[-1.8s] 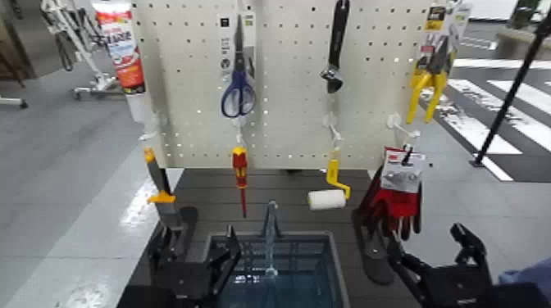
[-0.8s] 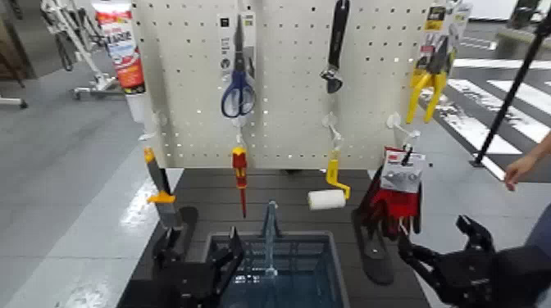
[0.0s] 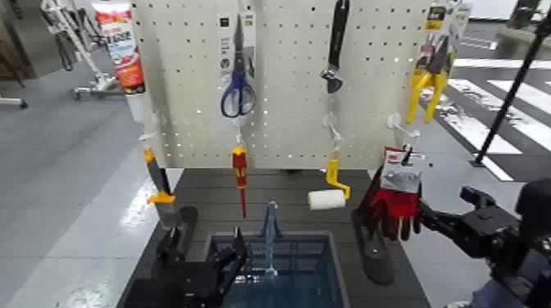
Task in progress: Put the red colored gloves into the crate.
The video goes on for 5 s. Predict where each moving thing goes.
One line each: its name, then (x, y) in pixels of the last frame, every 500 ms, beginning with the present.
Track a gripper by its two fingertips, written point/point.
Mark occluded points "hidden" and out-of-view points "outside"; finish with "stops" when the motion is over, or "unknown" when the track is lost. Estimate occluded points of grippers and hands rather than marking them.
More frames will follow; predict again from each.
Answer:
red work gloves: (395, 194) (395, 194) (395, 194) (395, 194) (390, 193) (388, 191) (391, 188) (392, 187) (387, 193) (378, 203) (345, 232)
robot's right gripper: (420, 210)/(464, 195) (414, 199)/(445, 183) (405, 191)/(429, 174) (392, 189)/(412, 171) (388, 181)/(398, 172) (392, 175)/(393, 174) (394, 172)/(395, 171) (397, 173)/(398, 172) (395, 164)/(396, 162) (381, 187)/(382, 186) (348, 213)/(349, 212)

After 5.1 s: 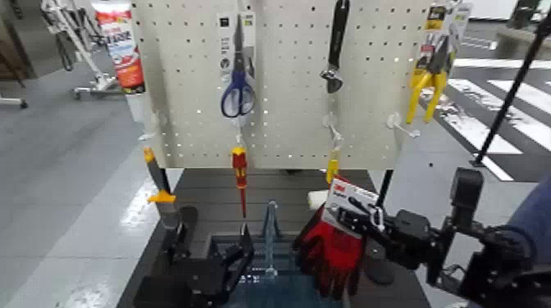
red work gloves: (337, 237) (315, 243) (310, 253) (308, 262) (304, 273) (292, 283) stops
robot's right gripper: (341, 217)/(342, 216) (318, 225)/(319, 224) (311, 235)/(312, 234) (308, 243)/(312, 238) (310, 255)/(323, 234) (316, 261)/(332, 232) (316, 259)/(333, 230) (324, 245)/(347, 219) (358, 226)/(399, 207) (399, 247)/(457, 233) (406, 274)/(469, 255)

